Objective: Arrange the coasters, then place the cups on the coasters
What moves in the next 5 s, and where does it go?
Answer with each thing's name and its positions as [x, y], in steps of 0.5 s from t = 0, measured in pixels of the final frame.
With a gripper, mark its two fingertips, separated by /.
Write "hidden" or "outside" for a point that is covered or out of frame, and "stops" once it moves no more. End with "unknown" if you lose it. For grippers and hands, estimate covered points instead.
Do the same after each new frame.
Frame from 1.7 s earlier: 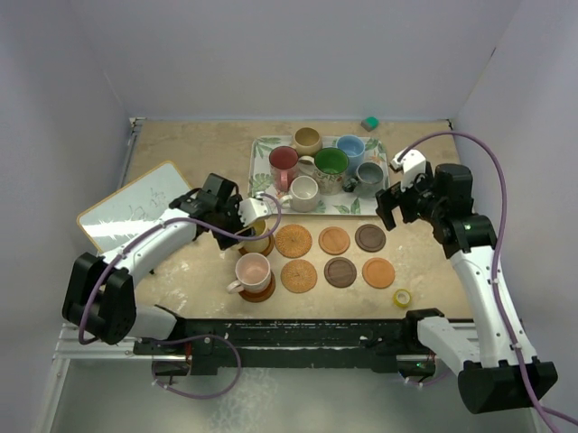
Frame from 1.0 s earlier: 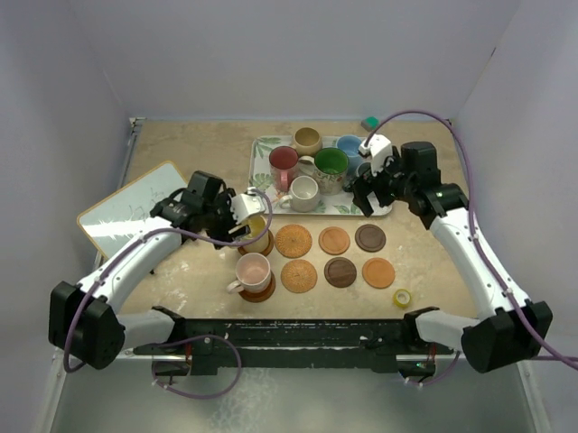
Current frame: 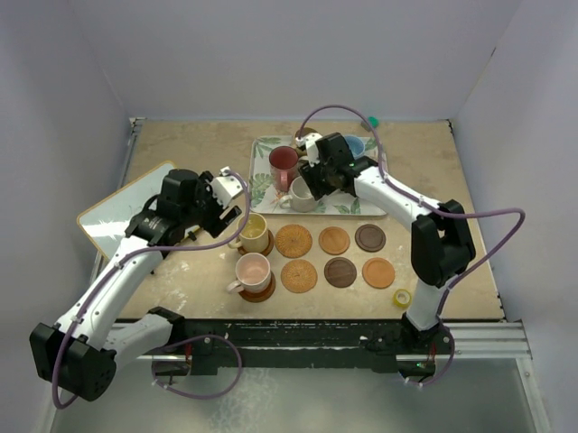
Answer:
white mug: [302, 194] [302, 194] [302, 194] [302, 194] [305, 195] [308, 199] [308, 210] [297, 230] [295, 235] stops
robot's left gripper: [214, 197]/[231, 218] [212, 196]/[230, 217] [212, 198]/[230, 219] [213, 199]/[230, 220] [207, 197]/[226, 218] [197, 184]/[222, 206] [186, 175]/[215, 196] [181, 176]/[212, 196] stops
robot's right gripper: [312, 192]/[327, 182] [310, 184]/[321, 177] [310, 187]/[317, 183] [314, 186]/[316, 185] [316, 187]/[318, 186] [322, 176]/[324, 175] [321, 199]/[323, 198] [306, 217]/[308, 215] [306, 221]/[307, 219] stops

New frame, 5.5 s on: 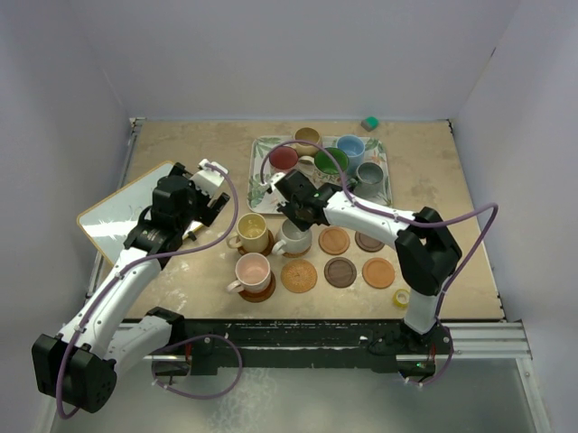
dark gray-blue mug: [366, 180] [366, 180] [366, 180] [366, 180] [366, 180] [366, 180] [366, 180] [366, 179] [367, 179] [372, 184] [360, 200]
robot's left gripper: [183, 181]/[212, 201] [183, 181]/[212, 201] [183, 180]/[213, 200] [192, 179]/[220, 200] [194, 178]/[222, 200] [194, 178]/[223, 200] [194, 178]/[223, 200] [194, 178]/[223, 200] [194, 178]/[223, 200] [191, 177]/[221, 199] [184, 175]/[215, 195]
robot's right gripper: [302, 222]/[305, 219] [297, 220]/[305, 211] [300, 206]/[312, 194] [330, 199]/[348, 184] [359, 182]/[381, 171] [376, 165]/[392, 160] [378, 170]/[385, 168] [378, 172]/[382, 171] [380, 172]/[383, 172] [389, 174]/[391, 173] [382, 182]/[384, 180]

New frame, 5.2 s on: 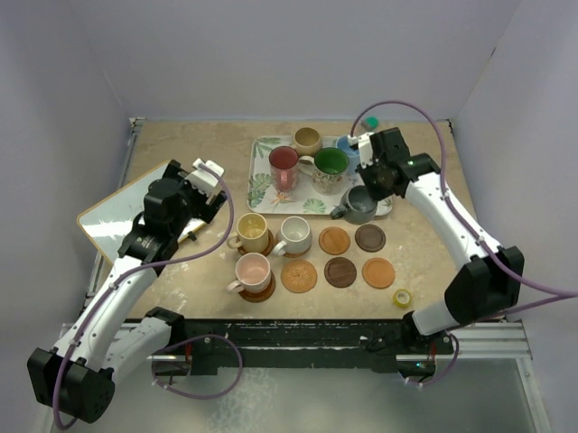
dark gray-blue mug: [357, 205] [342, 247] [321, 258] [302, 268] stops
robot's left gripper: [182, 175]/[214, 194] [175, 171]/[206, 191] [178, 171]/[206, 193] [175, 171]/[203, 192] [175, 170]/[203, 192] [175, 170]/[203, 192] [176, 171]/[203, 192] [176, 171]/[204, 192] [177, 171]/[204, 193] [177, 164]/[206, 186] [186, 161]/[216, 182]
robot's right gripper: [373, 194]/[375, 193] [356, 233]/[358, 232] [330, 248]/[331, 246] [313, 253]/[315, 251] [312, 253]/[313, 251] [311, 256]/[312, 254] [310, 256]/[312, 254] [307, 256]/[310, 253] [301, 256]/[312, 244] [303, 239]/[325, 215] [328, 211]/[356, 184]

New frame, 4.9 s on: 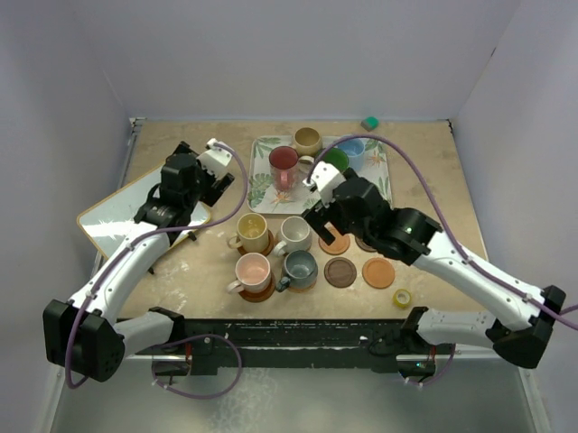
robot's left gripper: [183, 161]/[213, 182] [195, 166]/[225, 187] [205, 170]/[234, 191] [216, 165]/[242, 186] [231, 151]/[256, 166] [235, 149]/[260, 162] [234, 156]/[259, 169] [231, 158]/[256, 174] [231, 159]/[255, 175] stops
robot's right gripper: [319, 221]/[346, 193] [341, 193]/[371, 171] [346, 172]/[375, 156] [342, 176]/[368, 161] [344, 183]/[370, 168] [342, 174]/[367, 164] [340, 165]/[358, 159] [340, 159]/[352, 156] [341, 163]/[349, 160] stops

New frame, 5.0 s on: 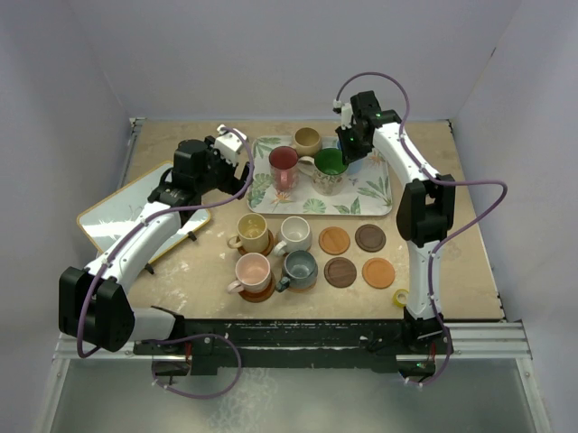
floral mug with green interior: [328, 170] [326, 173] [328, 178] [332, 183] [336, 189] [346, 205] [352, 219] [345, 224] [340, 227] [337, 229] [336, 230]
robot's right gripper: [343, 163]/[346, 162] [341, 165]/[343, 164] [337, 172]/[341, 170] [338, 174]/[340, 173] [350, 179]/[352, 177] [365, 192]/[366, 191] [355, 203]/[356, 201] [345, 206]/[345, 204] [339, 212]/[339, 210] stops

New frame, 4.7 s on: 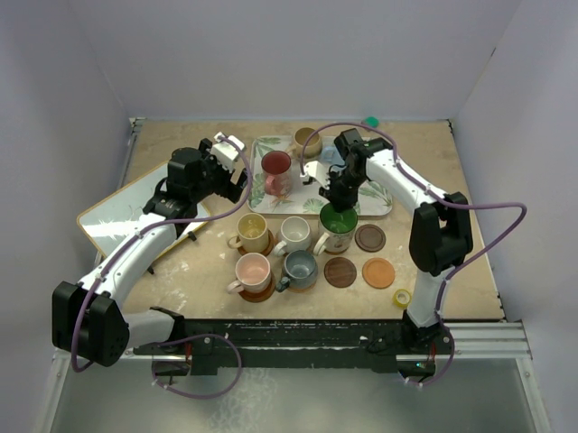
red mug: [277, 173] [277, 173] [277, 173] [277, 173] [277, 173] [277, 173] [277, 173] [277, 173] [277, 170] [277, 163] [279, 155]
robot's left gripper: [223, 161]/[248, 180] [223, 161]/[248, 180] [223, 161]/[248, 180] [225, 163]/[249, 183] [232, 161]/[255, 180] [247, 151]/[268, 165] [263, 155]/[278, 164] [268, 163]/[274, 166] [271, 162]/[273, 163] [269, 161]/[271, 163] [272, 139]/[274, 141]
robot's right gripper: [335, 211]/[336, 209] [335, 215]/[335, 213] [336, 215]/[336, 213] [336, 217]/[337, 208] [337, 208]/[343, 191] [351, 215]/[362, 199] [362, 217]/[374, 203] [362, 217]/[375, 204] [363, 217]/[375, 204] [367, 215]/[380, 203] [378, 208]/[395, 198]

